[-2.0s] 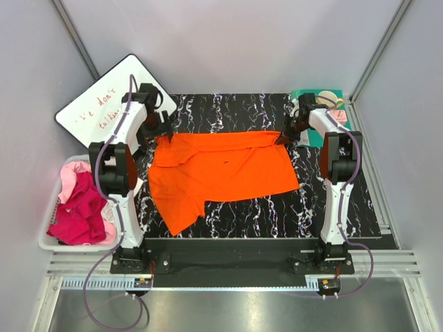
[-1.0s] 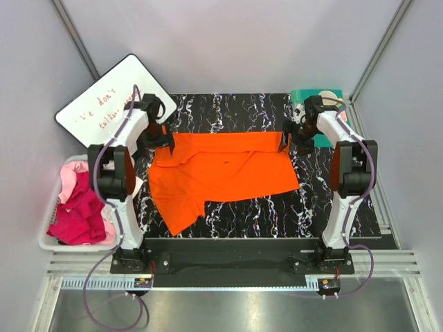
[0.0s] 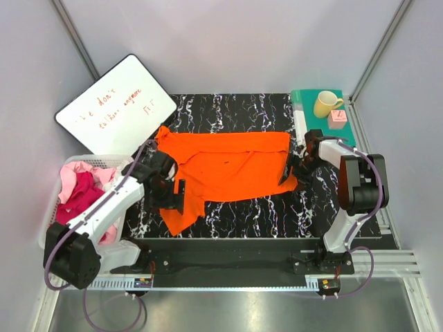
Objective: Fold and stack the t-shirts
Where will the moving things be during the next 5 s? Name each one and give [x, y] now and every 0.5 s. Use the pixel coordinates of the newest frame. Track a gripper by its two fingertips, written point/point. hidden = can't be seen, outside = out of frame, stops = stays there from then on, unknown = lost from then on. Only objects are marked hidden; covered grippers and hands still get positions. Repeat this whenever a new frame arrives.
orange t-shirt: [216, 173] [216, 173] [216, 173] [216, 173] [216, 173] [216, 173] [216, 173] [215, 167] [217, 160] [220, 155] [218, 152]
robot's left gripper: [159, 212]/[182, 212] [166, 206]/[188, 211] [173, 209]/[193, 217] [181, 209]/[198, 217] [184, 210]/[195, 217] [185, 209]/[198, 217] [193, 215]/[194, 215] [183, 204]/[183, 204] [171, 170]/[171, 170] [171, 152]/[171, 152] [161, 146]/[161, 146]
robot's right gripper: [280, 184]/[294, 191] [284, 185]/[298, 193] [293, 187]/[306, 195] [291, 186]/[298, 192] [291, 184]/[291, 184] [290, 184]/[290, 184] [290, 183]/[290, 183] [291, 178]/[291, 178] [292, 161]/[292, 161] [288, 157]/[288, 157] [278, 144]/[292, 155]

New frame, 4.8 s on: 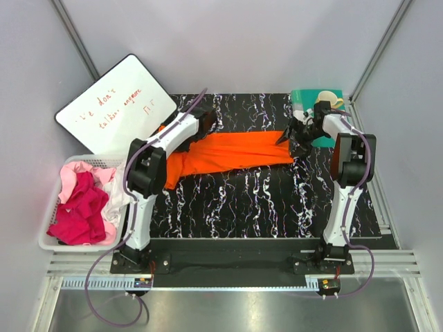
robot's left gripper: [164, 151]/[164, 151] [153, 139]/[170, 148] [145, 140]/[165, 147] [148, 163]/[170, 169] [155, 161]/[160, 162] [156, 161]/[163, 161] [159, 162]/[159, 162] [153, 141]/[153, 141] [147, 136]/[165, 138] [145, 133]/[168, 132] [158, 159]/[181, 158]
robot's right gripper: [277, 145]/[291, 156] [278, 146]/[292, 157] [279, 149]/[289, 157] [277, 158]/[277, 158] [276, 158]/[276, 158] [276, 159]/[276, 159] [276, 159]/[276, 159] [276, 159]/[276, 159] [280, 159]/[280, 159] [283, 167]/[283, 167] [278, 169]/[295, 179]

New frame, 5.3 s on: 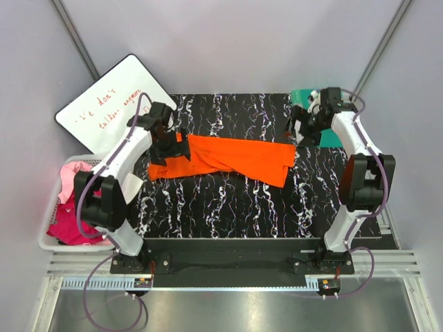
orange t-shirt: [221, 158] [221, 158] [221, 159] [221, 159] [226, 161] [234, 162] [237, 162] [238, 163] [237, 163] [237, 164] [237, 171]
robot's left gripper: [167, 165]/[189, 159] [174, 178]/[194, 167] [180, 182]/[197, 169] [185, 178]/[192, 172] [187, 164]/[187, 164] [205, 144]/[205, 144] [187, 155]/[203, 147] [209, 194]/[226, 188] [225, 207]/[242, 202] [244, 210]/[247, 209] [231, 218]/[231, 218]
robot's right gripper: [281, 137]/[298, 145] [267, 137]/[277, 141] [267, 139]/[274, 142] [270, 152]/[270, 152] [274, 167]/[274, 167] [274, 186]/[274, 186] [268, 186]/[268, 186] [269, 180]/[269, 180] [271, 189]/[282, 193] [276, 174]/[291, 178] [277, 175]/[293, 179]

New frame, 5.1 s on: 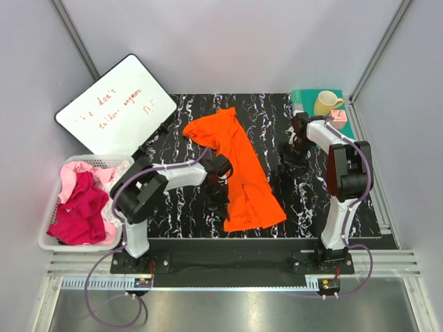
orange t-shirt: [237, 172] [225, 180] [224, 182] [225, 183] [225, 184] [224, 183] [224, 178] [226, 173] stops
robot's left gripper: [228, 219]/[228, 219] [201, 231]/[203, 231] [193, 187]/[214, 184] [193, 152]/[210, 143] [198, 149]/[207, 142] [205, 137]/[205, 137] [204, 134]/[205, 133] [191, 140]/[207, 129] [183, 173]/[202, 164] [180, 219]/[199, 211] [184, 229]/[203, 222]
robot's right gripper: [277, 175]/[292, 179] [271, 172]/[285, 177] [254, 135]/[264, 138] [246, 124]/[255, 127] [238, 130]/[245, 134] [227, 134]/[227, 134] [235, 133]/[235, 133] [241, 122]/[250, 128] [256, 136]/[274, 142] [266, 200]/[269, 202] [249, 215]/[255, 219]

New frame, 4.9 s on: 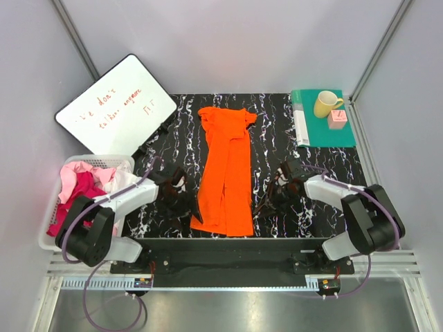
orange t-shirt: [226, 173] [226, 173] [226, 172] [226, 172] [225, 164] [226, 149] [226, 148] stops
robot's left gripper: [183, 229]/[202, 222] [188, 231]/[206, 223] [195, 232]/[203, 229] [199, 228]/[199, 228] [191, 209]/[191, 209] [195, 178]/[195, 178] [207, 164]/[207, 164] [203, 164]/[203, 164] [195, 154]/[214, 150] [199, 162]/[199, 162] [209, 170]/[209, 170]
robot's right gripper: [254, 212]/[258, 216] [240, 219]/[248, 225] [242, 225]/[252, 232] [247, 229]/[247, 229] [240, 212]/[240, 212] [234, 182]/[234, 182] [249, 164]/[249, 164] [248, 159]/[248, 159] [241, 145]/[258, 150] [251, 147]/[251, 147] [235, 172]/[235, 172]

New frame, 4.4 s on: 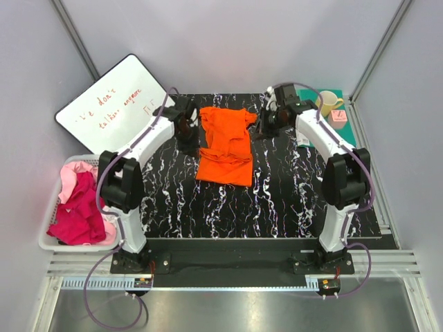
robot's left gripper: [198, 157]/[198, 157] [207, 171]/[207, 171] [214, 157]/[214, 157] [215, 149]/[215, 149] [210, 145]/[210, 145] [208, 162]/[208, 162] [208, 147]/[208, 147] [207, 145]/[207, 145] [178, 146]/[193, 141] [184, 159]/[197, 152] [197, 160]/[201, 158]
robot's right gripper: [252, 140]/[252, 140] [236, 173]/[236, 173] [231, 163]/[231, 163] [231, 159]/[231, 159] [232, 151]/[232, 151] [234, 150]/[234, 150] [242, 154]/[242, 154] [245, 154]/[245, 154] [255, 155]/[258, 157] [243, 161]/[248, 167] [243, 169]/[248, 176]

